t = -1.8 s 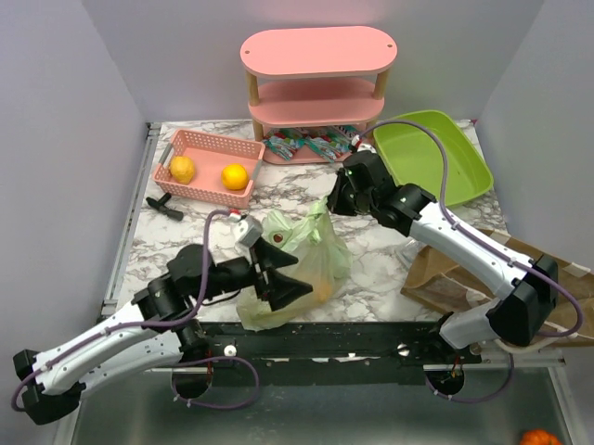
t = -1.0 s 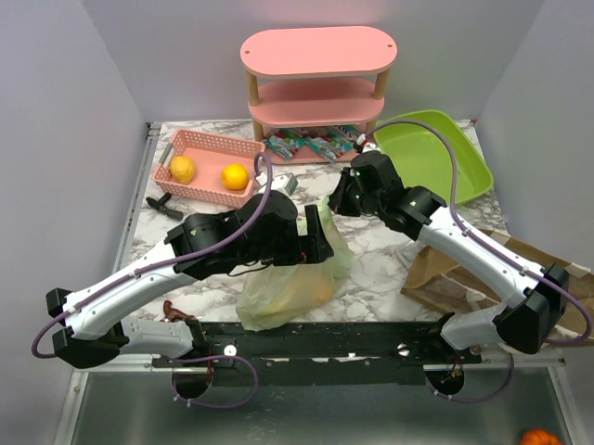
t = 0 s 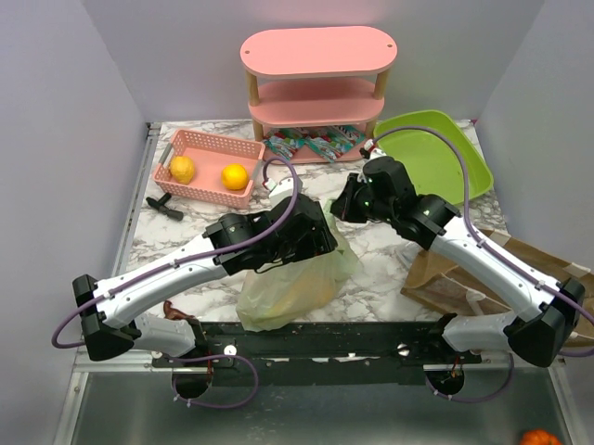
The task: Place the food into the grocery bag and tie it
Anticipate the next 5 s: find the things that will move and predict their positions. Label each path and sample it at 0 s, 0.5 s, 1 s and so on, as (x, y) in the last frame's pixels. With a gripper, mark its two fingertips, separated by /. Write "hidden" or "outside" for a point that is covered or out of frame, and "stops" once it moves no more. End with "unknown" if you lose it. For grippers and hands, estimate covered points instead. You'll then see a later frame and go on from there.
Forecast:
light green plastic bag: (298, 273) (298, 276) (298, 276) (298, 276) (297, 273) (298, 269) (298, 262) (303, 258) (310, 255) stops
robot's left gripper: (311, 249)/(335, 243) (313, 248)/(333, 243) (315, 246)/(327, 243) (320, 246)/(323, 245) (327, 242)/(327, 242) (321, 259)/(321, 259) (290, 244)/(290, 244) (247, 240)/(247, 240) (281, 232)/(300, 239) (297, 198)/(322, 204) (298, 207)/(321, 213)
robot's right gripper: (331, 209)/(331, 209) (324, 218)/(325, 218) (323, 219)/(323, 219) (323, 220)/(323, 220) (327, 216)/(327, 216) (336, 207)/(336, 207) (337, 190)/(337, 190) (376, 175)/(376, 176) (361, 182)/(378, 187) (362, 190)/(385, 195) (361, 213)/(377, 218)

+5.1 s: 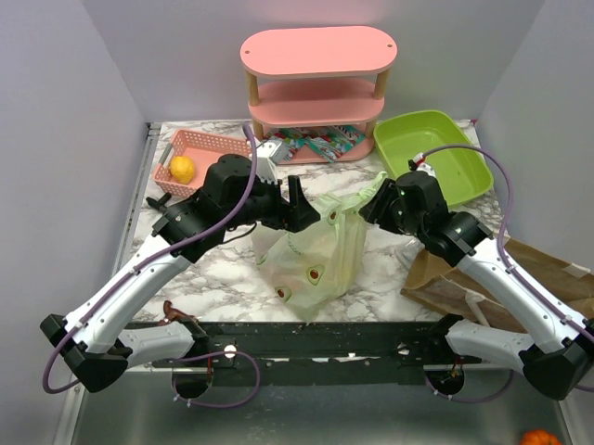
robot's left gripper: (296, 209)/(319, 216) (297, 209)/(319, 216) (297, 211)/(319, 218) (298, 210)/(320, 217) (339, 170)/(360, 182) (354, 182)/(374, 186) (361, 191)/(377, 188) (374, 194)/(377, 193) (358, 185)/(358, 185) (315, 180)/(315, 180) (282, 215)/(282, 215)
robot's right gripper: (363, 210)/(377, 216) (362, 207)/(376, 213) (363, 205)/(371, 209) (367, 207)/(367, 207) (364, 222)/(364, 222) (362, 224)/(362, 224) (360, 224)/(360, 224) (360, 224)/(360, 224) (365, 225)/(365, 225) (373, 221)/(373, 221) (365, 228)/(365, 228)

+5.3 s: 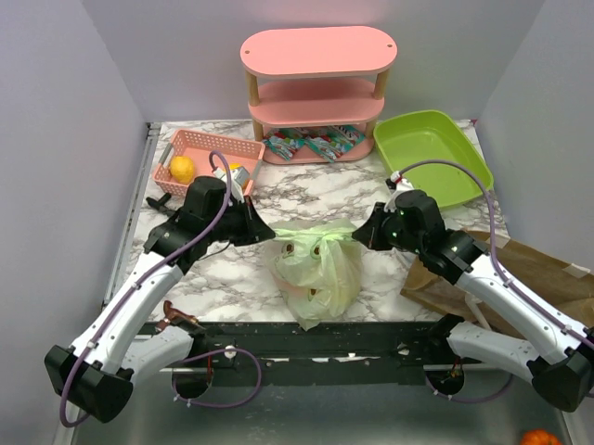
light green plastic bag: (316, 268) (319, 266) (322, 257) (320, 266) (322, 270) (322, 270) (322, 269) (313, 255) (266, 248) (265, 260) (269, 263)
robot's left gripper: (272, 232)/(272, 232) (249, 226)/(249, 226) (237, 215)/(265, 214) (281, 195)/(301, 192) (304, 216)/(323, 214) (322, 230)/(336, 226) (333, 227)/(333, 227) (269, 192)/(269, 192) (214, 203)/(214, 203) (210, 222)/(210, 222) (224, 249)/(225, 248)
robot's right gripper: (358, 233)/(358, 233) (366, 228)/(366, 228) (351, 196)/(351, 196) (368, 244)/(368, 244) (372, 265)/(372, 265) (371, 264)/(371, 264) (371, 263)/(371, 263) (344, 208)/(344, 208) (288, 200)/(288, 200) (287, 209)/(287, 209) (297, 226)/(297, 226)

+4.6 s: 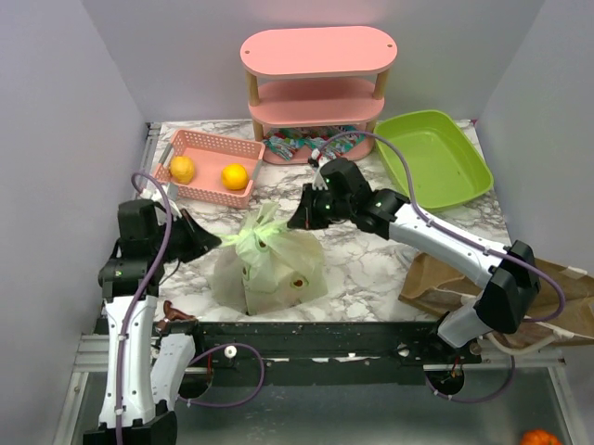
brown tote bag: (499, 297) (499, 297) (499, 297) (500, 296) (501, 293) (502, 289) (502, 284) stops
robot's left gripper: (217, 239)/(218, 239) (222, 246)/(224, 245) (199, 247)/(226, 235) (171, 265)/(202, 248) stops
robot's right gripper: (293, 223)/(293, 223) (296, 221)/(299, 221) (293, 190)/(324, 191) (319, 157)/(349, 167) (321, 152)/(342, 169) (318, 151)/(338, 166) (316, 145)/(338, 156) (313, 143)/(337, 153) (320, 159)/(341, 166) (321, 162)/(340, 169) (320, 146)/(337, 154)

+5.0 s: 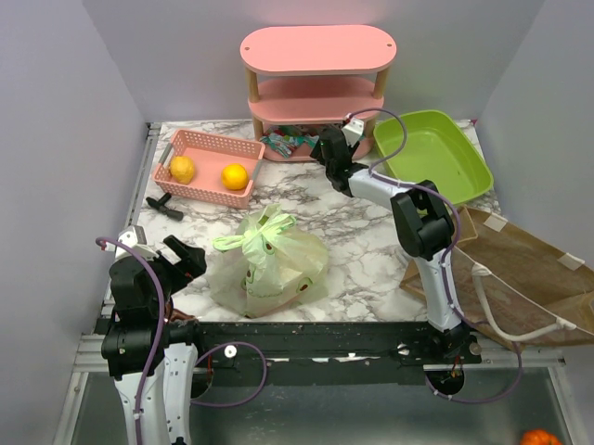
teal snack packet: (334, 140) (334, 140) (334, 140) (334, 141) (336, 149) (348, 173) (354, 164) (376, 130) (447, 141) (516, 183) (542, 215)
robot's right gripper: (320, 146)/(337, 154) (322, 148)/(338, 155) (324, 153)/(337, 160) (330, 157)/(331, 157) (331, 163)/(331, 163) (344, 164)/(344, 164) (351, 149)/(351, 149) (384, 113)/(384, 113) (462, 120)/(462, 120) (543, 162)/(543, 162) (562, 196)/(562, 196)

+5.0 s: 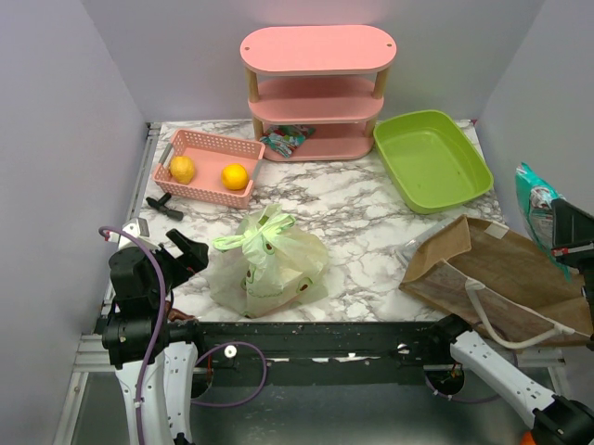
teal snack packet: (542, 217) (523, 227) (485, 292) (499, 324) stops
brown tote bag: (499, 284) (499, 284) (499, 284) (499, 302) stops
robot's left gripper: (176, 260)/(205, 244) (176, 260)/(205, 244) (176, 260)/(205, 244) (177, 260)/(206, 245) (198, 225)/(225, 213) (238, 160)/(270, 169) (266, 147)/(287, 163) (280, 145)/(294, 162) (286, 149)/(290, 161) (284, 153)/(286, 163) (278, 147)/(281, 157)
robot's right gripper: (560, 197)/(560, 197) (540, 205)/(540, 205) (524, 200)/(549, 214) (499, 184)/(525, 195) (444, 172)/(470, 180) (439, 179)/(466, 188) (436, 184)/(463, 192) (435, 185)/(463, 193) (418, 190)/(447, 196) (416, 190)/(445, 197) (411, 193)/(440, 199)

